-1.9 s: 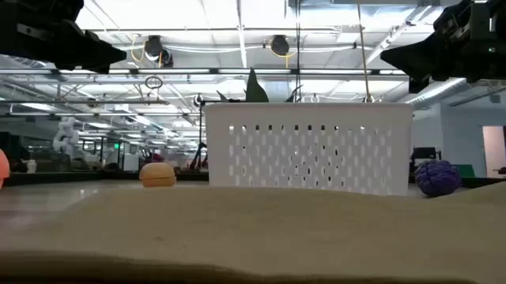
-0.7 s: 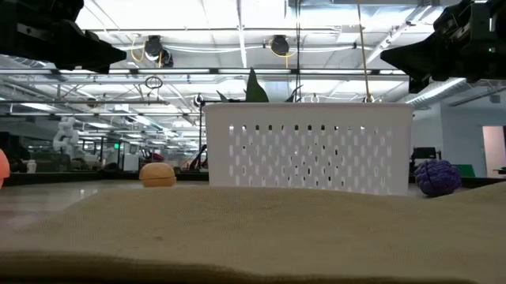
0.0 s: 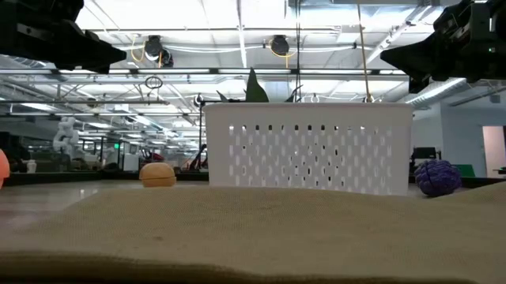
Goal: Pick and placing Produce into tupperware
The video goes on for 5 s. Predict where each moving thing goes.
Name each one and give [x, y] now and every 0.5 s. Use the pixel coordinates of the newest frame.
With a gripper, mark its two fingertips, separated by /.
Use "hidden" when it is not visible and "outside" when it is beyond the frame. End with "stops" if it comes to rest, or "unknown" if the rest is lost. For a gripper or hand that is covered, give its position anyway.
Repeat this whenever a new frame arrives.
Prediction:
robot's left gripper: [124, 56]/[122, 56] [124, 56]/[122, 55] [124, 56]/[122, 56] [124, 55]/[122, 54] [130, 30]/[129, 29] [145, 52]/[145, 50] [171, 47]/[170, 47] [195, 39]/[194, 38] [204, 42]/[203, 41] [193, 90]/[190, 90] [178, 117]/[174, 117]

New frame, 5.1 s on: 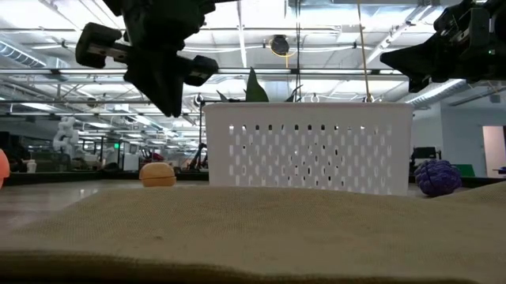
orange toy burger: [157, 175] [157, 175] [157, 175] [157, 175] [157, 175] [157, 175] [159, 172] [165, 157] [171, 142] [175, 102] [190, 94]
robot's left gripper: [177, 118]/[170, 117] [195, 116]/[151, 109] [202, 125]/[153, 123] [184, 160]/[125, 168] [193, 162]/[137, 176] [188, 191]/[130, 205] [183, 191]/[140, 201] [181, 192]/[155, 198] [194, 166]/[172, 174] [201, 106]/[183, 107] [215, 100]/[206, 96]

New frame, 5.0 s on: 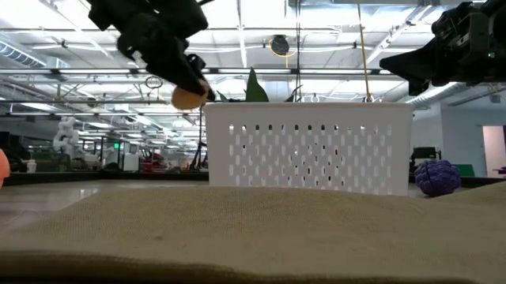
orange toy burger: [190, 94] [238, 71] [261, 98] [281, 118] [286, 110] [281, 124] [276, 139] [273, 145] [273, 147] [273, 150] [273, 161]
robot's left gripper: [215, 100]/[206, 96] [263, 73]/[256, 66] [320, 99]/[312, 96] [316, 122]/[303, 123] [314, 113]/[305, 109] [314, 132]/[304, 129] [312, 150]/[303, 147] [307, 153]/[302, 152] [306, 155]/[302, 155] [306, 156]/[303, 153] [302, 167]/[298, 166]

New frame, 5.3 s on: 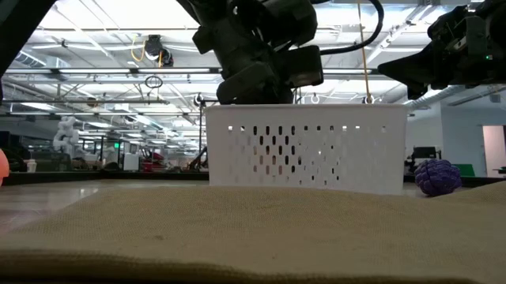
robot's left gripper: [303, 169]/[298, 170] [305, 164]/[297, 163] [308, 100]/[305, 97] [277, 122]/[277, 122] [265, 141]/[265, 141] [264, 140]/[264, 140] [264, 140]/[264, 140] [268, 126]/[268, 126] [274, 48]/[274, 48] [226, 33]/[226, 33] [201, 49]/[201, 49]

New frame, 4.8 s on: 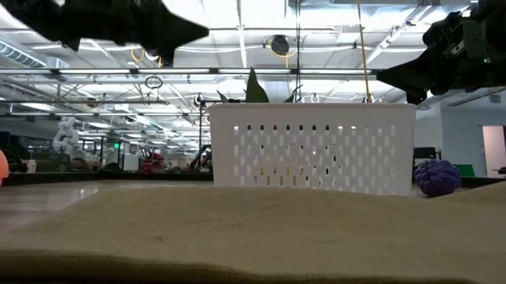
robot's left gripper: [208, 29]/[208, 29] [176, 12]/[176, 12] [145, 44]/[145, 44] [141, 54]/[141, 54] [141, 57]/[141, 57] [141, 57]/[141, 57] [141, 58]/[141, 58] [141, 58]/[141, 58] [141, 59]/[140, 59] [140, 64]/[140, 64] [139, 67]/[139, 67]
robot's right gripper: [377, 77]/[377, 77] [377, 77]/[377, 77] [377, 77]/[377, 77] [377, 77]/[377, 77] [377, 80]/[377, 80] [376, 61]/[376, 61] [378, 49]/[378, 49] [389, 74]/[389, 74] [414, 111]/[414, 111] [417, 117]/[408, 119] [426, 117]/[393, 126]

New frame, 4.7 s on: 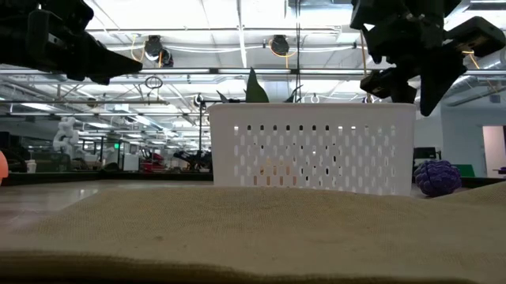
purple toy cabbage: [437, 178] [437, 178] [437, 178] [437, 178] [437, 178] [437, 178] [437, 178] [427, 167] [415, 143] [404, 116] [392, 89]
robot's right gripper: [423, 116]/[404, 121] [430, 130]/[391, 137] [443, 142]/[400, 150] [457, 160]/[401, 159] [459, 180]/[403, 176] [461, 200]/[410, 194] [450, 193]/[416, 190] [441, 187]/[411, 185] [427, 149]/[399, 152] [421, 107]/[397, 113] [399, 93]/[381, 102]

